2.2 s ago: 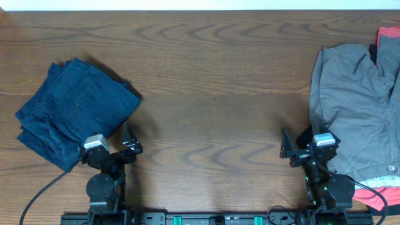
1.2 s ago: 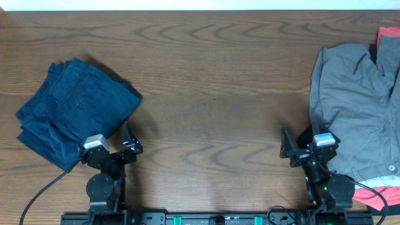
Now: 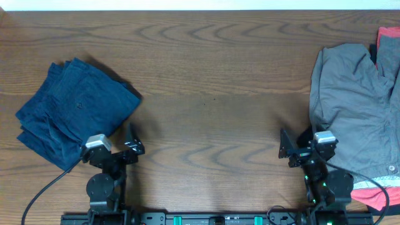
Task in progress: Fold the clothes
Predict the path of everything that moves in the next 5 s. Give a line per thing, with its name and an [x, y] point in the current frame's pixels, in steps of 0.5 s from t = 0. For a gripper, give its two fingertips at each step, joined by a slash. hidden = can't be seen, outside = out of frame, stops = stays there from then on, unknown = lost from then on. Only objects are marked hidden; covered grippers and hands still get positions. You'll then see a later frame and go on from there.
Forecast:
grey shorts: [361, 109] [361, 109] [361, 109] [361, 109] [360, 108] [329, 99] [298, 96] [288, 96] [288, 96] [271, 97] [241, 93]
robot's left gripper: [101, 132]/[130, 124] [117, 137]/[145, 130] [122, 144]/[150, 134] [123, 148]/[151, 137] [123, 148]/[151, 137] [123, 148]/[151, 137] [125, 146]/[153, 135] [154, 134]/[179, 125] [202, 144]/[226, 138] [211, 153]/[211, 153] [119, 64]/[136, 55]
robot's right gripper: [282, 129]/[314, 125] [285, 124]/[317, 124] [298, 123]/[329, 126] [322, 130]/[327, 131] [322, 117]/[322, 117] [259, 86]/[259, 86] [204, 92]/[220, 86] [293, 99]/[326, 108] [320, 110]/[353, 125] stops

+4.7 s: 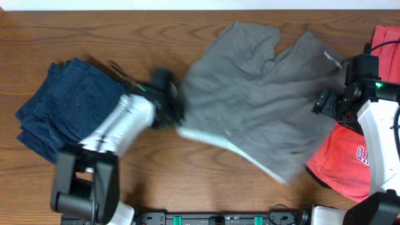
grey shorts: [260, 97] [229, 90] [204, 84] [204, 84] [204, 85] [203, 87] [202, 89] [207, 95] [211, 100] [222, 104] [226, 104]
robot's left gripper: [178, 120]/[178, 120] [119, 94]/[146, 79] [151, 157]/[179, 145] [164, 159]/[183, 136] [168, 174]/[181, 149] [170, 162]/[171, 160] [167, 164]/[167, 164] [161, 171]/[161, 170] [161, 173]/[162, 172] [156, 163]/[156, 163] [144, 134]/[144, 134]
robot's right gripper: [321, 110]/[353, 125] [320, 112]/[353, 127] [312, 111]/[343, 126] [308, 116]/[339, 131] [307, 117]/[338, 131] [307, 117]/[337, 131] [286, 129]/[312, 141] [272, 131]/[282, 135] [300, 127]/[300, 127] [326, 104]/[326, 104] [295, 58]/[295, 58]

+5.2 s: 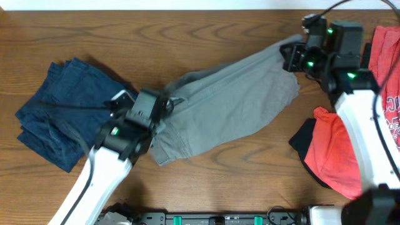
grey shorts: [224, 103] [215, 105] [214, 105] [215, 105] [227, 108] [233, 107] [235, 115] [215, 122] [212, 122] [213, 121] [215, 119]
robot's left gripper: [142, 124]/[143, 123] [128, 126]/[138, 114] [123, 146]/[147, 127] [136, 155]/[159, 136] [148, 140]/[170, 124] [162, 126]/[181, 113] [173, 136]/[174, 135] [159, 125]/[160, 124] [156, 115]/[157, 115] [158, 113]/[158, 113] [199, 100]/[200, 100]
robot's right gripper: [282, 47]/[282, 47] [263, 39]/[277, 40] [267, 68]/[282, 70] [269, 90]/[282, 91] [291, 107]/[306, 111] [291, 103]/[308, 107] [268, 92]/[279, 93] [217, 109]/[226, 106] [176, 135]/[185, 129] [219, 106]/[234, 103] [244, 123]/[260, 122]

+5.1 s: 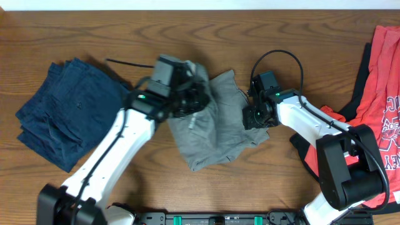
grey shorts: [216, 119] [216, 122] [216, 125] [216, 128] [221, 126] [226, 126] [227, 128] [229, 129] [173, 94] [103, 89] [87, 98]
robot's left gripper: [210, 101]/[210, 100] [202, 91]/[218, 85] [169, 80]/[186, 74] [162, 128]/[179, 122] [174, 136]/[186, 131] [168, 102]/[194, 98] [191, 100]/[212, 100] [214, 108]/[215, 108] [146, 69]/[147, 69] [68, 80]/[69, 79] [36, 107]/[52, 82]
robot's right gripper: [244, 123]/[259, 122] [256, 128]/[275, 128] [232, 108]/[246, 106] [236, 137]/[251, 134] [251, 105]/[271, 103] [253, 98]/[275, 96] [252, 104]/[274, 102] [252, 105]/[274, 103] [258, 106]/[280, 105] stops

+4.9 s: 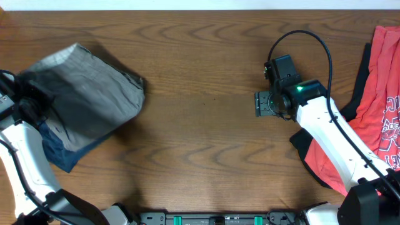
robot's left gripper: [39, 101]/[48, 88] [56, 93]/[71, 70] [129, 101]/[152, 88] [138, 141]/[169, 136] [117, 136]/[152, 137] [110, 142]/[145, 144] stops
robot's right gripper: [259, 105]/[282, 104] [259, 106]/[282, 105] [263, 101]/[292, 107] [279, 125]/[309, 137] [296, 118]/[328, 126] [297, 145]/[329, 154] [296, 154]/[328, 164] [297, 132]/[333, 131] [285, 127]/[318, 124] stops

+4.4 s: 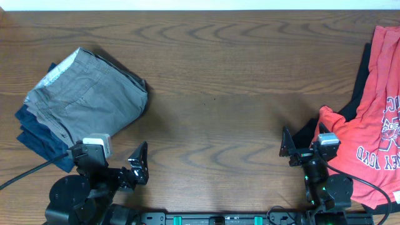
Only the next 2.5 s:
robot's left gripper: [110, 142]/[145, 144] [110, 142]/[145, 144] [104, 149]/[140, 148] [102, 143]/[134, 137] [104, 130]/[135, 125] [104, 130]/[135, 125]

